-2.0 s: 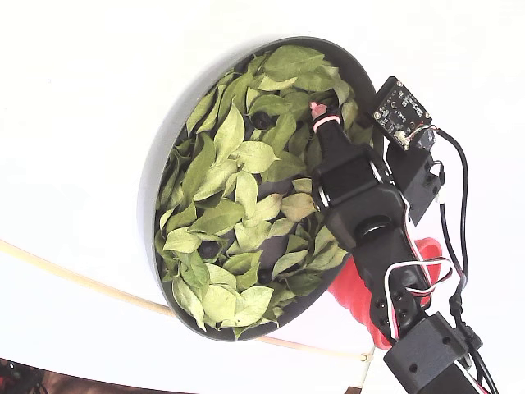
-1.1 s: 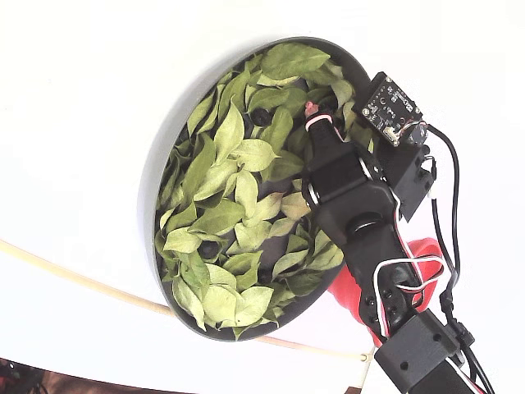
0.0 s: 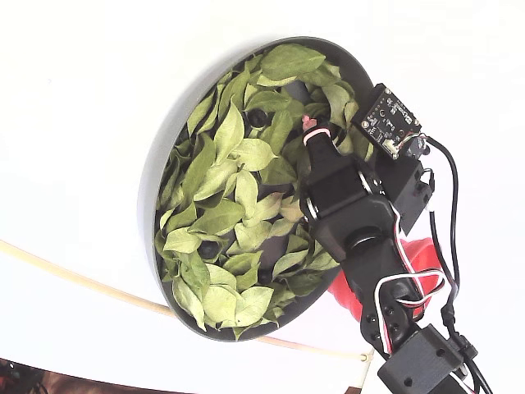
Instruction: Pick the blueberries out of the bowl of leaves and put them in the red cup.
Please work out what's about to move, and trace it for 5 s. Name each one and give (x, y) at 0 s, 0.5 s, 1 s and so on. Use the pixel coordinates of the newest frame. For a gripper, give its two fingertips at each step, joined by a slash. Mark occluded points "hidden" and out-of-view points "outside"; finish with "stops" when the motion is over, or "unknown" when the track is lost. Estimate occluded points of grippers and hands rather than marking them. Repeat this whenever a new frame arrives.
gripper: (325, 137)/(323, 134) (342, 133)/(340, 131) (337, 137)/(332, 128) (334, 129)/(329, 120) (326, 126)/(321, 117) (329, 125)/(326, 120) (322, 131)/(320, 127) (323, 132)/(321, 128) (326, 136)/(324, 132) (346, 139)/(344, 135) (355, 162)/(353, 158)

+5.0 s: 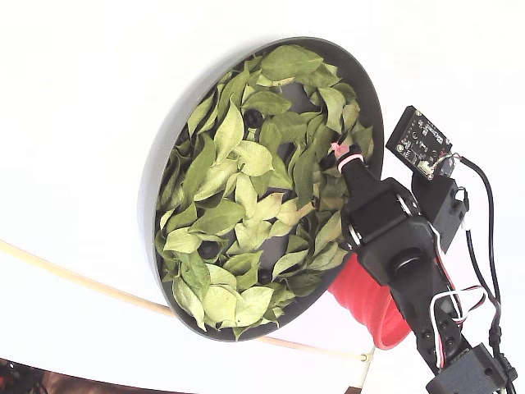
gripper: (355, 162)/(353, 158) (369, 178)/(367, 175) (394, 191)/(392, 187) (417, 208)/(415, 205) (435, 231)/(433, 228) (435, 269)/(433, 266) (446, 293)/(444, 290) (428, 310)/(426, 307) (428, 315)/(422, 306) (418, 302)/(413, 295) (428, 277)/(423, 269)

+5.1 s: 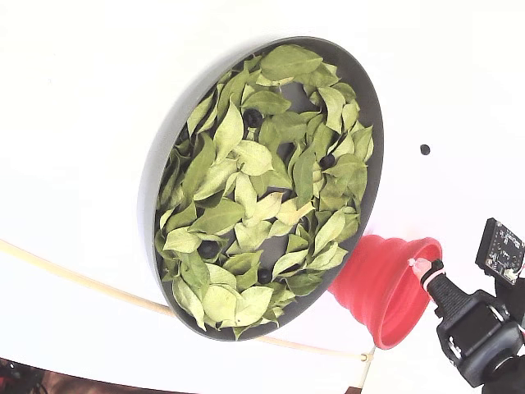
gripper: (426, 272)/(421, 264) (405, 251)/(399, 244) (384, 242)/(378, 235) (354, 258)/(347, 252) (328, 281)/(319, 277) (298, 301)/(288, 298) (289, 298)/(278, 295) (282, 288)/(271, 285) (258, 287)/(246, 284) (241, 280)/(228, 277) (240, 266)/(227, 263)

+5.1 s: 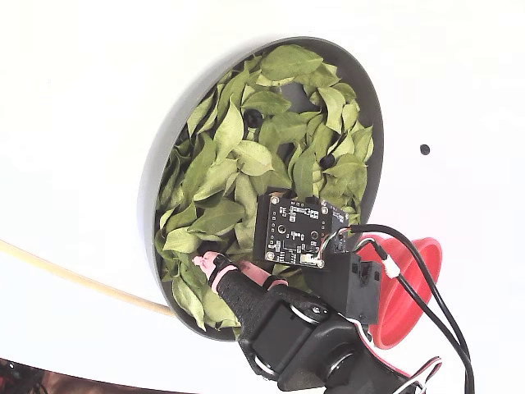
green leaf: (241, 263) hidden hidden hidden hidden hidden (226, 236) (236, 232) (248, 224) (260, 228) (291, 235)
gripper: (239, 264)/(227, 261) (228, 261)/(215, 258) (231, 254)/(218, 250) (225, 252)/(212, 248) (221, 250)/(211, 247) (220, 249)/(214, 247) (231, 246)/(226, 244) (246, 241)/(242, 239) (262, 240)/(258, 238) (282, 247)/(279, 246) (315, 251)/(313, 250)

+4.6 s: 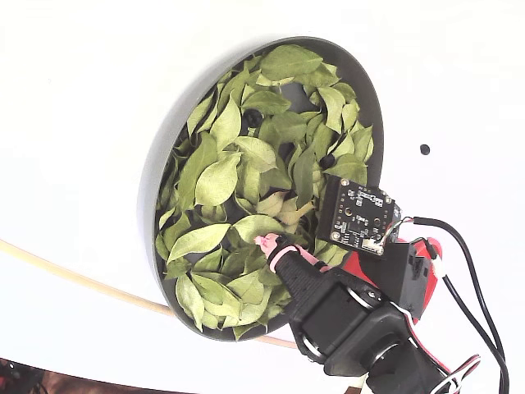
green leaf: (262, 229) (299, 237) (330, 245) (360, 254) (390, 263) (415, 270) (428, 288) (414, 295) hidden hidden hidden
gripper: (291, 246)/(288, 245) (323, 253)/(320, 251) (332, 272)/(330, 270) (375, 272)/(373, 270) (405, 279)/(403, 277) (426, 288)/(425, 286) (439, 304)/(438, 302) (442, 310)/(437, 304) (442, 303)/(435, 294) (429, 290)/(423, 282) (423, 278)/(418, 270)

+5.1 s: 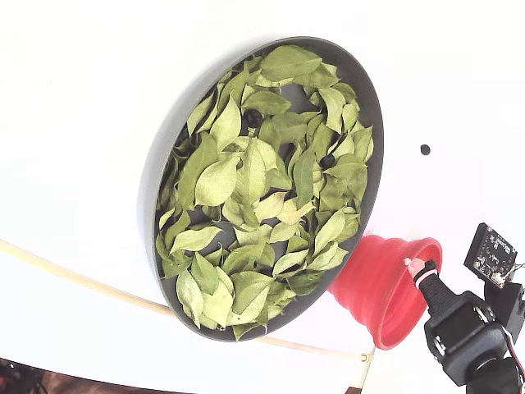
gripper: (421, 273)/(416, 265) (384, 271)/(378, 264) (362, 274)/(355, 267) (340, 282)/(332, 275) (316, 288)/(308, 282) (295, 290)/(287, 284) (279, 293)/(270, 288) (284, 279)/(276, 274) (279, 281)/(271, 277) (267, 291)/(260, 286) (264, 297)/(260, 295)

